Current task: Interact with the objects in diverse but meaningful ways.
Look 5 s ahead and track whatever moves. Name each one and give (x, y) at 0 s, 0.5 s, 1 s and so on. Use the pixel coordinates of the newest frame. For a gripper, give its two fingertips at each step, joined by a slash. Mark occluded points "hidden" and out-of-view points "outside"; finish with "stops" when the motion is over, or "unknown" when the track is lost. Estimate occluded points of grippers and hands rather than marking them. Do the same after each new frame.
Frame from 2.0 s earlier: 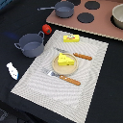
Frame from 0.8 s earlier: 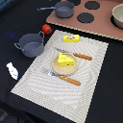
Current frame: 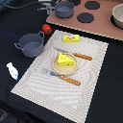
white and blue toy fish: (13, 71) (13, 71) (13, 71) (13, 71) (13, 71) (13, 71) (13, 71) (13, 71) (13, 71) (11, 72) (10, 73)
gripper: (51, 9)/outside (47, 18)/(51, 7) (43, 26)/(48, 15) (35, 37)/(42, 25) (25, 48)/(34, 35) (13, 60)/(25, 47) (7, 69)/(20, 56) (8, 72)/(21, 59) (3, 75)/(19, 64) (1, 78)/(15, 70) (6, 76)/(12, 73)

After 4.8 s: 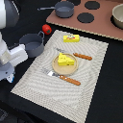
white and blue toy fish: (9, 74) (12, 72) (17, 70) (28, 76) (38, 84) (44, 90) (46, 93) stops
gripper: (5, 76)/(12, 72) (9, 75)/(16, 71) (13, 71)/(21, 67) (25, 76)/(32, 73) (35, 84)/(42, 81) (41, 92)/(48, 89) (38, 94)/(54, 86) (45, 89)/(64, 79) (59, 69)/(77, 58) (69, 58)/(83, 45) (71, 58)/(76, 44)

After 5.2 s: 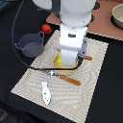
yellow cheese wedge: (65, 60) (65, 60) (65, 60) (64, 62) (63, 62) (70, 59) hidden hidden hidden hidden hidden
gripper: (70, 60)/(73, 45) (69, 65)/(71, 50) (69, 68)/(70, 54) (69, 66)/(70, 60) (69, 65)/(70, 62) (76, 64)/(76, 60) (84, 57)/(84, 53) (83, 70)/(83, 65) (77, 90)/(78, 85) (72, 97)/(73, 92) (71, 100)/(74, 90)

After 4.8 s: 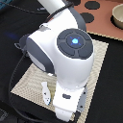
gripper: (71, 98)/(72, 93) (75, 104)/(80, 85) (84, 93)/(89, 71) (94, 75)/(96, 54) (98, 62)/(98, 43) (100, 51)/(98, 34) (102, 43)/(99, 26) (104, 35)/(100, 20) (102, 30)/(99, 16) (98, 30)/(94, 17) (90, 37)/(86, 25)

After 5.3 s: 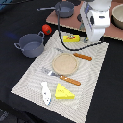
yellow butter box: (71, 38) (71, 38) (71, 38) (71, 38) (71, 38) (71, 39) (71, 41) (74, 38) (85, 29) (91, 29) (90, 37)
gripper: (87, 39)/(83, 28) (87, 39)/(84, 27) (83, 40)/(80, 28) (79, 42)/(77, 31) (76, 44)/(74, 33) (76, 44)/(73, 33) (75, 43)/(74, 38) (79, 41)/(78, 36) (91, 28)/(89, 24) (99, 28)/(98, 23) (97, 38)/(96, 33)

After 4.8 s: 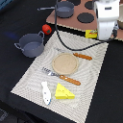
yellow butter box: (94, 34) (84, 41) (83, 43) (81, 46) (80, 47) stops
gripper: (101, 34)/(100, 29) (90, 43)/(89, 37) (85, 48)/(85, 43) (84, 50)/(84, 43) (93, 44)/(93, 32) (95, 37)/(94, 24) (88, 35)/(88, 23) (81, 30)/(82, 18) (74, 30)/(74, 18) (67, 30)/(67, 18) (58, 27)/(59, 15)

